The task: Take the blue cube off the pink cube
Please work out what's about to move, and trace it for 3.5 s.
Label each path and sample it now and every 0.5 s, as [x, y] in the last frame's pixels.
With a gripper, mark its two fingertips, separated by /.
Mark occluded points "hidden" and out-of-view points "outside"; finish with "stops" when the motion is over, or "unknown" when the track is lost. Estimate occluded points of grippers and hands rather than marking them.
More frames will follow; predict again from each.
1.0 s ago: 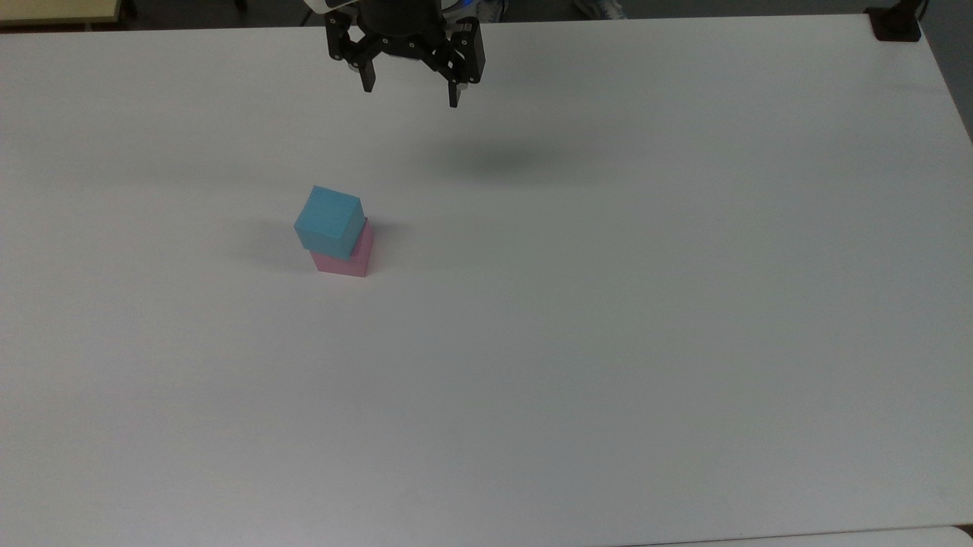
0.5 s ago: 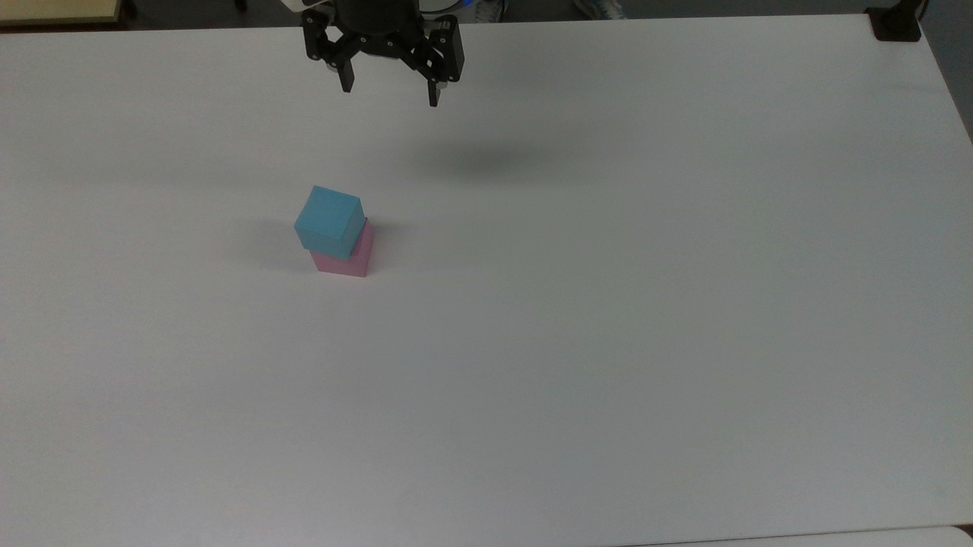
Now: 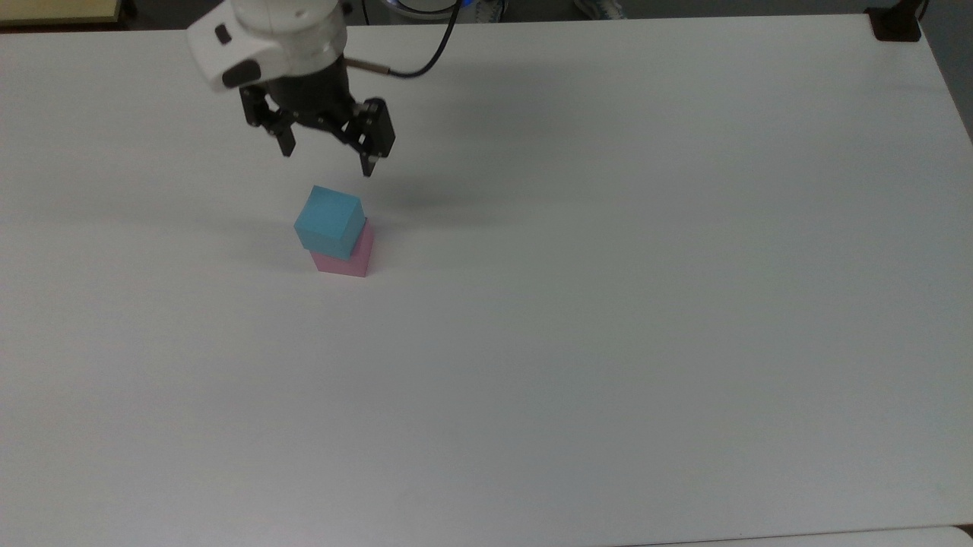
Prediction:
blue cube: [330, 222] [330, 222] [330, 222] [330, 222] [353, 223] [460, 246] [476, 253] [476, 254]
gripper: [294, 157]/[366, 174] [292, 200]/[361, 217] [286, 203]/[355, 221] [311, 220]/[358, 232] [336, 218]/[379, 227] [455, 235]/[499, 241] [441, 236]/[510, 245] [401, 119]/[480, 133]

